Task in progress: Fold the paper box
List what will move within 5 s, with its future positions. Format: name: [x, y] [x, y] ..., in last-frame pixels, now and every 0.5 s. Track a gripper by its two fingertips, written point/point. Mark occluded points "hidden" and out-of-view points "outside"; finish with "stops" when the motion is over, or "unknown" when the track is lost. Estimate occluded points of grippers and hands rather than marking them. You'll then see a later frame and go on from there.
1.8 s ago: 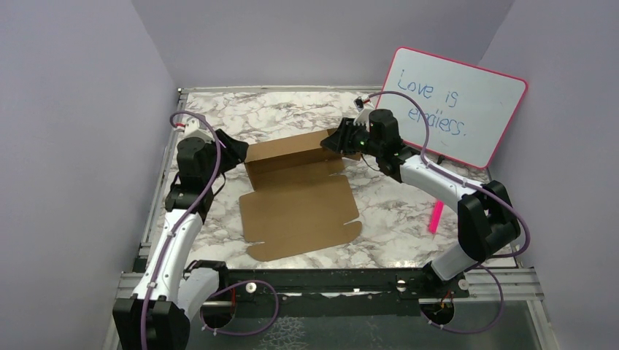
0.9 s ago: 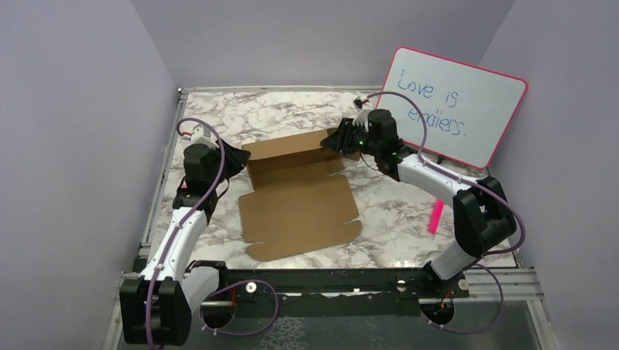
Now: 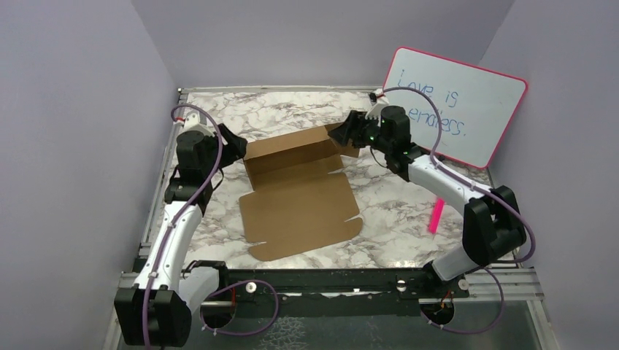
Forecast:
robot's left gripper: [228, 147]/[245, 140] [254, 122]/[274, 120] [274, 126]/[293, 129] [277, 132]/[295, 135] [279, 134]/[297, 136] [280, 134]/[297, 137] [280, 134]/[298, 137] [282, 135]/[299, 138] [283, 136]/[300, 139] [280, 136]/[297, 138] [275, 135]/[294, 139]
robot's right gripper: [331, 132]/[345, 132] [343, 150]/[356, 152] [335, 160]/[344, 162] [330, 165]/[333, 165] [317, 167]/[321, 165] [331, 164]/[340, 162] [329, 161]/[336, 162] [324, 163]/[327, 162] [310, 167]/[313, 166] [317, 162]/[327, 156] [340, 139]/[353, 131]

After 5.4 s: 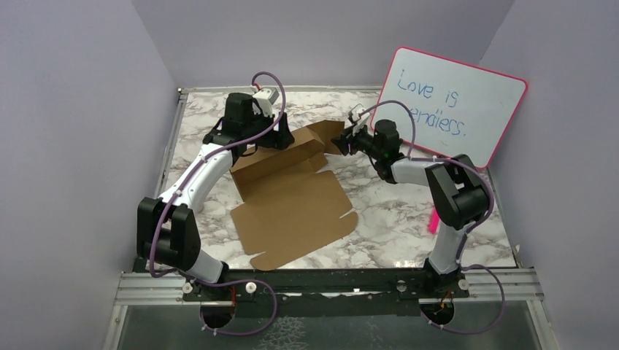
brown cardboard box: [292, 197] [290, 197] [290, 195] [290, 194] [290, 194] [290, 194] [283, 185] [276, 175] [274, 173] stops
robot's left gripper: [275, 134]/[294, 139] [275, 135]/[294, 139] [277, 127]/[300, 135] [304, 173]/[326, 183] [308, 179]/[332, 186] [309, 172]/[333, 176] [306, 167]/[329, 171] [301, 166]/[321, 166] [299, 164]/[317, 164] stops
robot's right gripper: [332, 139]/[340, 132] [341, 153]/[342, 153] [344, 152]/[344, 152] [345, 153]/[345, 153] [344, 154]/[345, 154] [344, 155]/[344, 155] [344, 155]/[344, 154] [343, 155]/[344, 155] [342, 156]/[342, 156] [340, 157]/[340, 157] [333, 162]/[333, 162]

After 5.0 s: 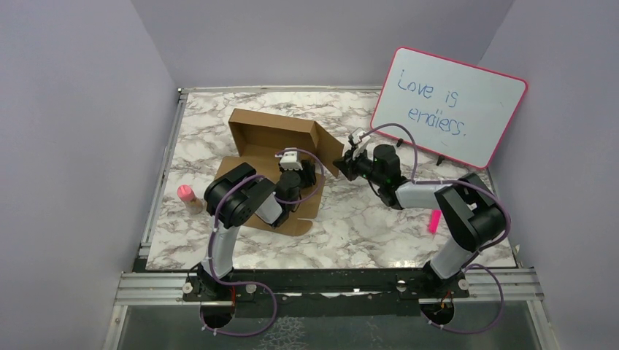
robot's right gripper: [333, 162]/[333, 162] [325, 168]/[328, 166] [323, 169]/[327, 166] [319, 171]/[322, 168] [321, 182]/[329, 177] [335, 168]/[346, 161] [361, 140]/[374, 136] [335, 152]/[343, 145] [324, 160]/[330, 153] [319, 165]/[326, 158] [318, 168]/[324, 161]

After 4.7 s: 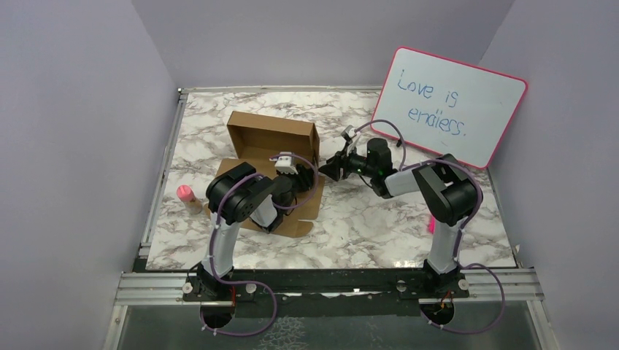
brown cardboard box: [268, 174] [268, 174] [268, 174] [268, 174] [267, 175] [266, 176] [265, 177] [272, 178] [280, 179] [289, 181] [290, 182]
robot's left gripper: [304, 168]/[313, 168] [299, 172]/[312, 172] [288, 169]/[306, 170] [265, 119]/[290, 119] [225, 102]/[251, 98] [224, 111]/[248, 108] [232, 115]/[255, 112] [233, 116]/[255, 114] [239, 120]/[260, 117] [247, 132]/[267, 128] [250, 126]/[269, 122]
robot's right gripper: [319, 169]/[325, 162] [318, 169]/[324, 162] [317, 170]/[323, 163] [317, 170]/[324, 162] [316, 170]/[324, 161] [313, 165]/[322, 153] [307, 159]/[318, 147] [303, 159]/[316, 145] [301, 154]/[314, 141] [310, 149]/[320, 142] [305, 141]/[315, 132]

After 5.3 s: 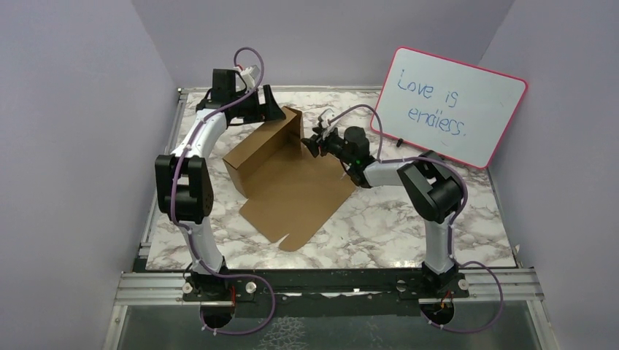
brown cardboard box: [287, 180] [287, 180] [287, 181] [288, 181] [292, 186] [292, 192] [292, 194] [294, 195] [300, 198] [314, 201] [312, 199]
robot's left gripper: [267, 118]/[284, 115] [278, 121]/[292, 118] [281, 119]/[292, 116] [286, 120]/[296, 118] [295, 125]/[303, 123] [298, 131]/[305, 129] [300, 132]/[307, 131] [303, 134]/[310, 133] [312, 138]/[319, 138] stops
robot's right gripper: [301, 140]/[311, 130] [297, 141]/[306, 130] [299, 141]/[307, 130] [299, 142]/[306, 131] [307, 149]/[313, 139] [310, 150]/[317, 138] [310, 152]/[318, 138] [309, 151]/[314, 142] [314, 147]/[319, 142] [320, 145]/[324, 142] [323, 142]/[326, 141]

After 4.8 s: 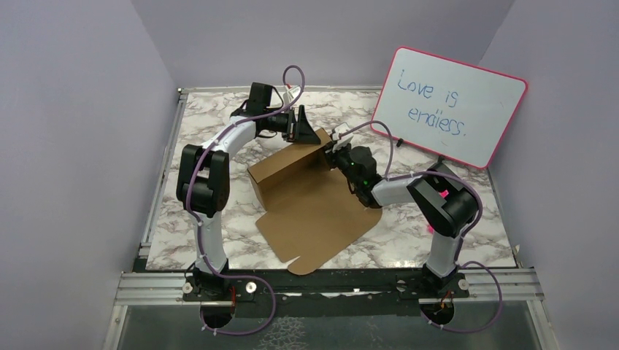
robot's left gripper: [312, 142]/[320, 141] [311, 140]/[320, 139] [309, 138]/[319, 139] [309, 143]/[319, 142] [309, 144]/[319, 143] [309, 142]/[319, 142] [300, 128]/[314, 127] [287, 120]/[309, 125] [303, 131]/[326, 148] [301, 144]/[314, 158] [301, 148]/[306, 155]
robot's right gripper: [323, 143]/[325, 142] [325, 139]/[327, 138] [326, 137]/[329, 137] [325, 146]/[331, 144] [327, 148]/[329, 147] [326, 145]/[329, 144] [327, 149]/[343, 144] [335, 156]/[361, 151] [353, 163]/[379, 162] [370, 169]/[396, 171] [371, 168]/[397, 171]

